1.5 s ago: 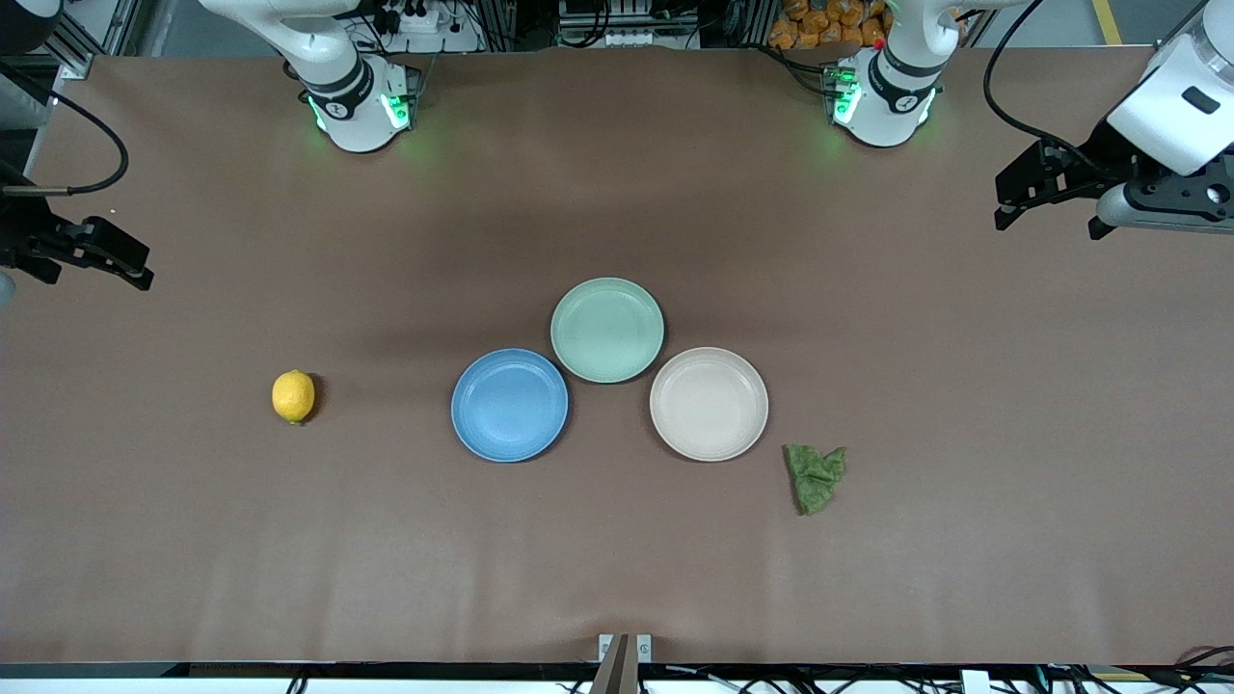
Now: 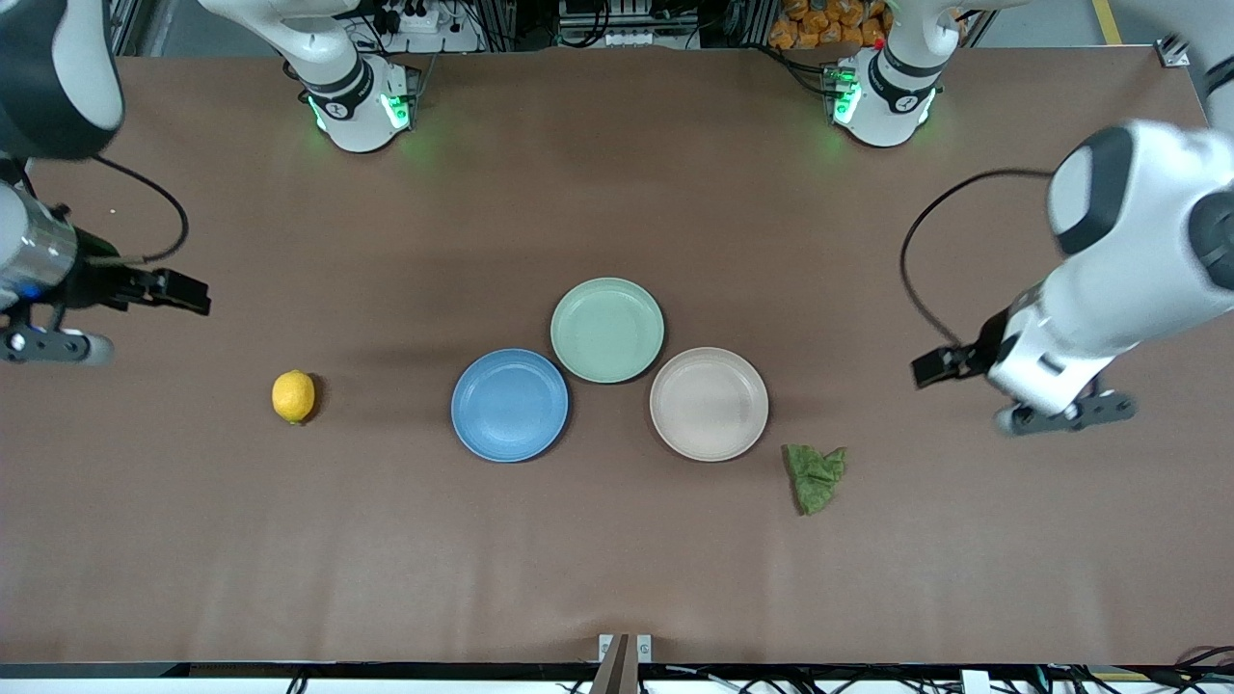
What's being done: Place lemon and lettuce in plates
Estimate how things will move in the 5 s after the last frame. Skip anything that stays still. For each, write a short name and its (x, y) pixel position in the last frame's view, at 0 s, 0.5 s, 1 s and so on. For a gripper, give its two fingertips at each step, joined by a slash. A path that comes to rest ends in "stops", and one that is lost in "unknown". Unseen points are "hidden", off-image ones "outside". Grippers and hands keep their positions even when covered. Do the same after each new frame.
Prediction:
yellow lemon: (293, 397) (293, 397) (293, 397) (293, 397) (293, 397) (293, 397) (293, 397) (293, 397) (295, 397) (296, 394) (333, 397)
green lettuce leaf: (814, 476) (814, 476) (814, 476) (814, 476) (814, 476) (815, 476) (822, 474) (831, 463) (825, 441) hidden hidden
robot's left gripper: (917, 384)/(982, 375) (852, 434)/(909, 419) (805, 460)/(856, 445) (800, 476)/(848, 459) (794, 481)/(840, 462) (798, 480)/(830, 467) (813, 477)/(816, 475) (820, 468)/(823, 467) (822, 447)/(825, 446) (769, 417)/(773, 416) (732, 397)/(736, 395)
robot's right gripper: (132, 303)/(205, 307) (139, 320)/(208, 326) (159, 350)/(220, 352) (186, 379)/(243, 381) (211, 394)/(265, 394) (236, 410)/(286, 411) (255, 405)/(304, 406) (265, 400)/(313, 401) (282, 400)/(314, 400) (284, 398)/(315, 398) (302, 405)/(334, 405)

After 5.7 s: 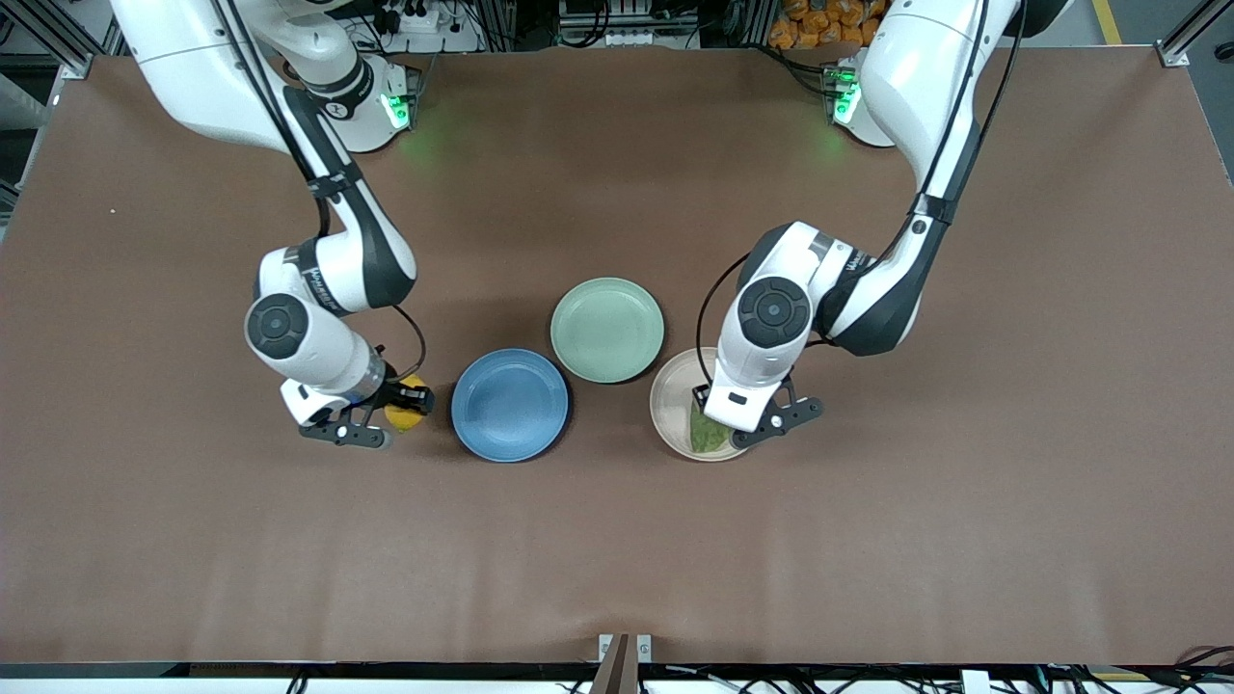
yellow lemon: (405, 403) (437, 404) (468, 404) (499, 405) stops
robot's left gripper: (714, 403)/(754, 386) (776, 434)/(830, 412) (856, 440)/(906, 411) (872, 419)/(915, 386) (855, 372)/(898, 342) (872, 359)/(923, 339) (879, 338)/(933, 322) (896, 320)/(959, 318) (922, 290)/(994, 295) (967, 256)/(1046, 261) (988, 247)/(1071, 250)
robot's right gripper: (390, 405)/(423, 409) (442, 399)/(473, 405) (476, 407)/(507, 414) (489, 405)/(520, 410) (480, 407)/(518, 411) (474, 407)/(523, 416) (439, 395)/(492, 407) (365, 376)/(423, 382) (290, 370)/(353, 380) (215, 359)/(281, 370) (180, 353)/(247, 366)

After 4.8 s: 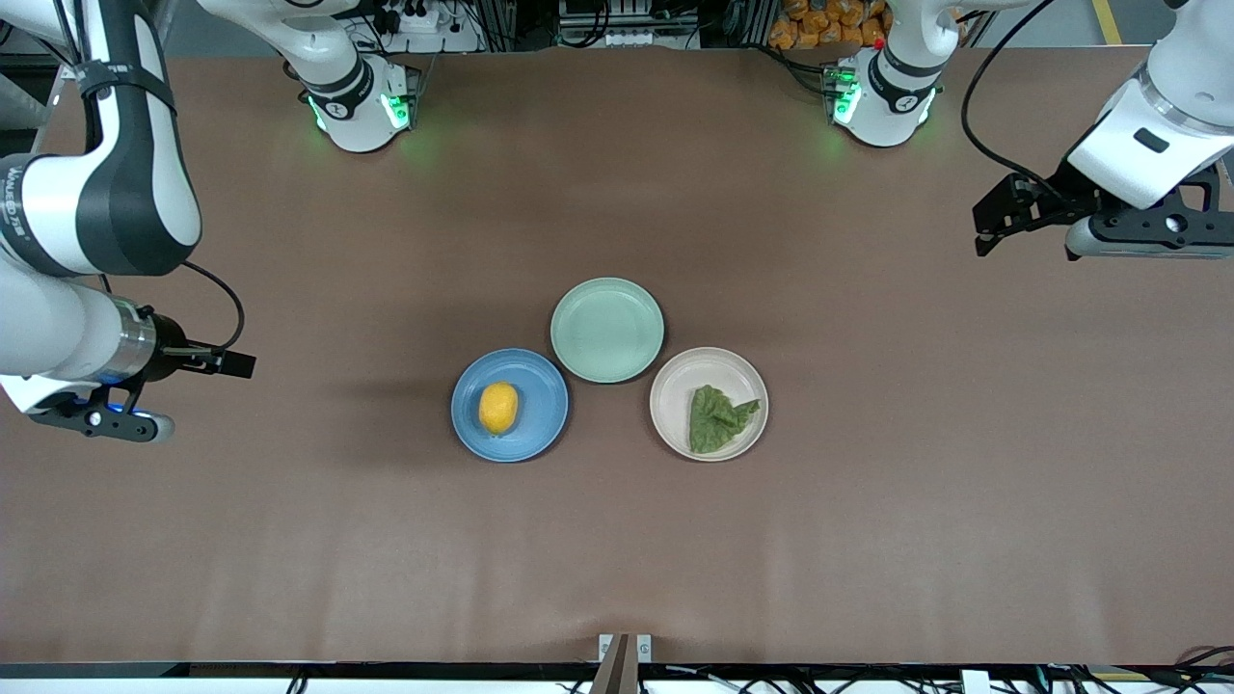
robot's left gripper: (981, 250)/(1064, 254) (1014, 246)/(1096, 245) (1044, 248)/(1126, 244) (1039, 250)/(1120, 246) (1028, 253)/(1108, 251) stops
robot's right gripper: (181, 353)/(248, 367) (177, 353)/(245, 366) (167, 354)/(234, 368) (182, 342)/(245, 355) (186, 324)/(248, 337) (203, 301)/(261, 315) (220, 288)/(276, 301) (211, 287)/(268, 302) (172, 285)/(233, 301) (120, 273)/(187, 291) (71, 249)/(144, 269)

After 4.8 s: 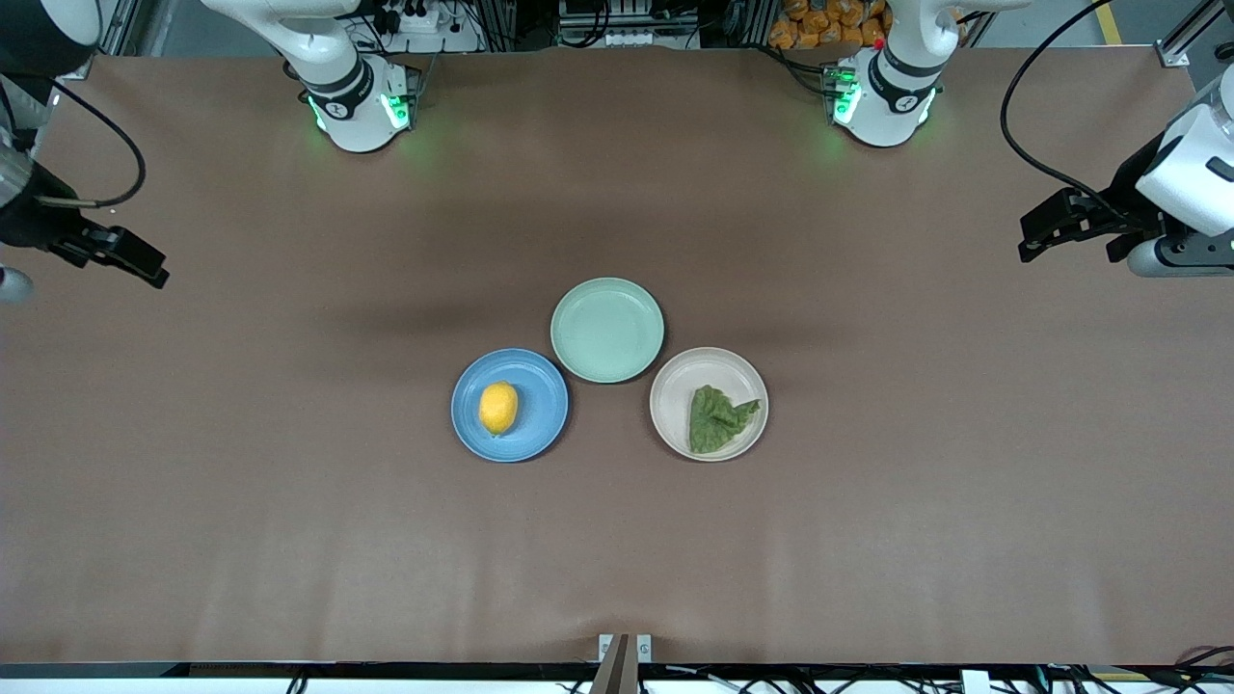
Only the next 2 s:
robot's right gripper: (92, 263)/(163, 281) (53, 229)/(129, 250) (32, 202)/(111, 224) (69, 218)/(142, 236) (80, 221)/(152, 238)

